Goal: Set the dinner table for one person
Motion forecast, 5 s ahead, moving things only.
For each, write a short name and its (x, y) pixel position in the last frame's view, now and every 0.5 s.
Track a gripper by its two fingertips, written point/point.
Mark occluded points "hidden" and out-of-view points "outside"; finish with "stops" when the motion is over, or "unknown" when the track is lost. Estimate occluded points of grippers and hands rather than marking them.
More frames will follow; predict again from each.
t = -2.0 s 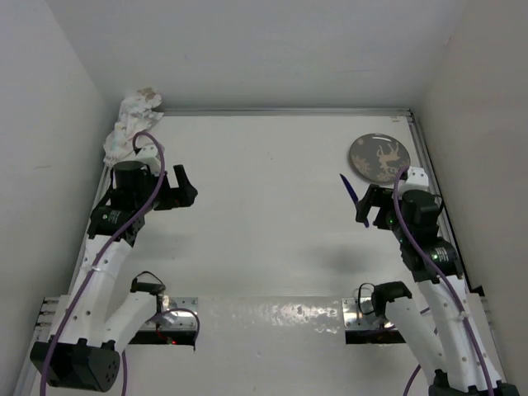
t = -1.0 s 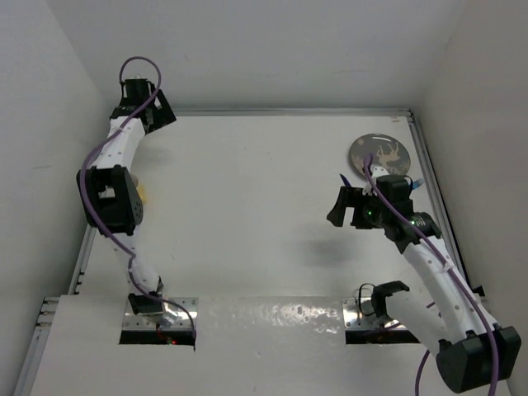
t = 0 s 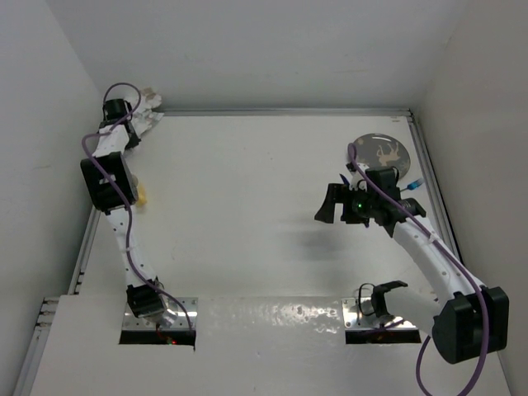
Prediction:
animal-print cloth placemat: (134, 126) (165, 119) (255, 191) (285, 215) (286, 216) (286, 216) (278, 215) (270, 215) (269, 215) (266, 212) (261, 207)
robot's left gripper: (129, 147)/(132, 146) (155, 92)/(156, 92) (213, 171)/(228, 170) (206, 203)/(225, 201) (212, 181)/(233, 182) (217, 173)/(228, 174) (209, 179)/(209, 179) (186, 182)/(189, 182) (189, 177)/(207, 175) (204, 188)/(222, 187) (200, 174)/(217, 172)
robot's right gripper: (316, 216)/(340, 217) (322, 207)/(348, 205) (331, 215)/(357, 212) (331, 221)/(348, 223) (335, 220)/(356, 224) (339, 224)/(361, 229) (339, 223)/(362, 227) (335, 215)/(358, 218) (335, 211)/(357, 213) (336, 215)/(359, 216) (335, 218)/(359, 219)

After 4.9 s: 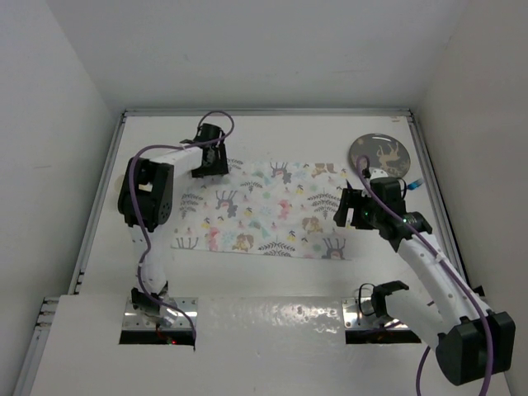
animal-print cloth placemat: (262, 208) (258, 206) (254, 205) (254, 205) (254, 205) (257, 203) (263, 202) (267, 201) stops
robot's left gripper: (203, 176)/(221, 174) (198, 174)/(215, 171) (190, 175)/(209, 171) (224, 171)/(246, 171) (277, 189)/(296, 198) (291, 184)/(310, 194) (296, 185)/(314, 194) (301, 185)/(320, 193) (302, 183)/(322, 189) (304, 179)/(324, 183) (295, 178)/(316, 183)
robot's right gripper: (335, 217)/(360, 218) (333, 219)/(357, 220) (333, 215)/(357, 216) (336, 212)/(360, 213) (339, 216)/(364, 217) (339, 219)/(365, 220) (339, 218)/(365, 219) (340, 217)/(366, 218) (341, 219)/(367, 219) (342, 219)/(369, 219) (345, 212)/(373, 213)

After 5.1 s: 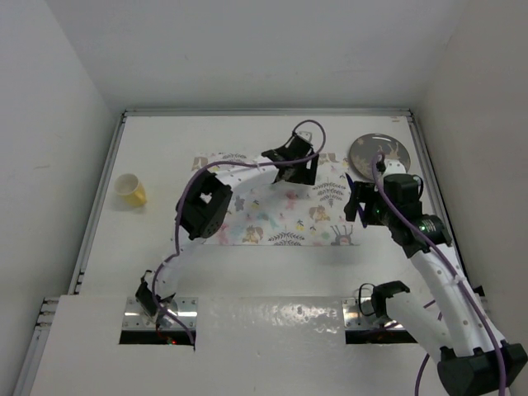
gray plate with deer: (379, 158) (379, 158) (379, 158) (379, 158) (379, 158) (378, 155) (370, 152) (326, 147) (282, 183) (275, 194) (275, 197)
robot's left gripper: (289, 176)/(311, 180) (218, 160)/(244, 157) (192, 191)/(221, 189) (193, 193)/(222, 192) (193, 193)/(222, 192) (193, 193)/(221, 192) (195, 194)/(223, 193) (194, 191)/(222, 190) (188, 194)/(217, 191) (186, 198)/(215, 195) (185, 201)/(215, 197)
robot's right gripper: (347, 208)/(374, 210) (370, 181)/(390, 196) (385, 177)/(394, 191) (382, 176)/(388, 188) (382, 172)/(385, 184) (383, 176)/(383, 177) (382, 167)/(382, 168) (345, 161)/(345, 162) (301, 196)/(301, 196) (296, 206)/(297, 206) (295, 204)/(303, 211)

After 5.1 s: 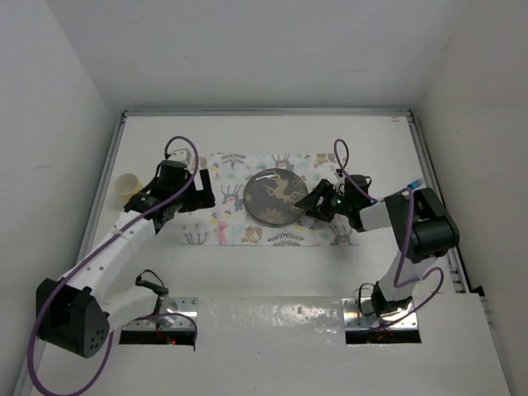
yellow mug: (130, 190) (130, 190) (130, 190) (130, 190) (131, 190) (141, 174) (214, 162) (232, 162) (243, 163) (247, 164) (250, 166)
robot's left gripper: (184, 201)/(214, 197) (142, 175)/(168, 163) (102, 192)/(120, 177) (105, 191)/(115, 182) (117, 193)/(119, 191) (126, 180)/(127, 179) (201, 161)/(203, 161) (232, 166)/(233, 166) (237, 166)/(238, 165) (240, 167)/(241, 166) (242, 168)/(244, 167)
robot's right gripper: (297, 204)/(306, 211) (326, 194)/(346, 199) (329, 205)/(350, 208) (327, 206)/(348, 208) (327, 205)/(347, 207) (321, 207)/(341, 207) (288, 200)/(309, 193) (265, 199)/(282, 191) (258, 193)/(270, 188) (255, 186)/(266, 181) (259, 186)/(263, 184)

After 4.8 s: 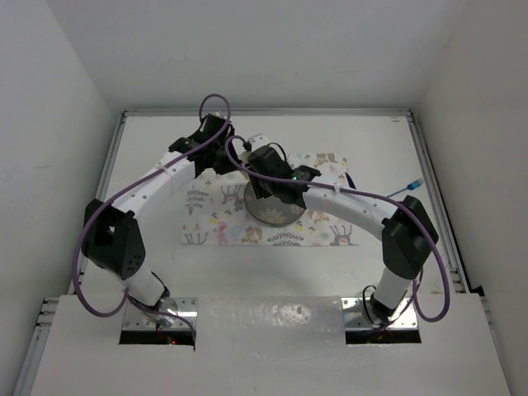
yellow mug: (248, 164) (253, 167) (260, 174) (285, 173) (313, 162) (328, 155) (326, 153) (329, 154) (332, 159) stops
robot's left gripper: (241, 167)/(242, 167) (242, 168)/(244, 168) (244, 160)/(248, 158) (230, 157)/(236, 155) (204, 184)/(214, 182) (191, 195)/(211, 193) stops
robot's right gripper: (257, 186)/(264, 182) (260, 186)/(264, 184) (271, 194)/(274, 192) (289, 191)/(292, 189) (329, 170)/(333, 168) (336, 168)/(339, 166) (334, 163)/(337, 162) (337, 168)/(340, 166) (337, 173)/(351, 166) (363, 183)/(370, 182) (356, 213)/(365, 213)

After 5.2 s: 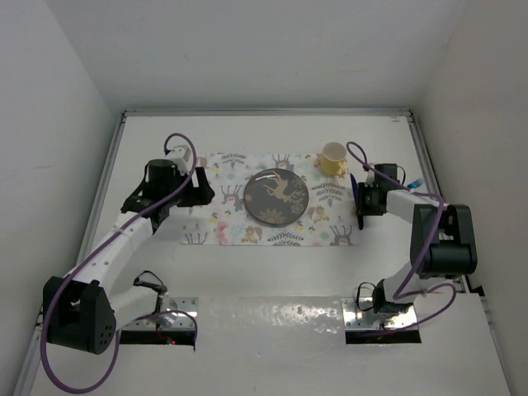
dark blue knife: (357, 201) (361, 199) (358, 199) (341, 211) (336, 210) stops
robot's right gripper: (358, 212)/(365, 213) (365, 215)/(367, 215) (356, 212)/(358, 212) (340, 223)/(343, 223) (336, 219)/(339, 219) (334, 219)/(336, 219) (338, 214)/(348, 215) (380, 195)/(391, 202) (389, 197)/(397, 204) (396, 189)/(402, 196) (401, 188)/(402, 189)

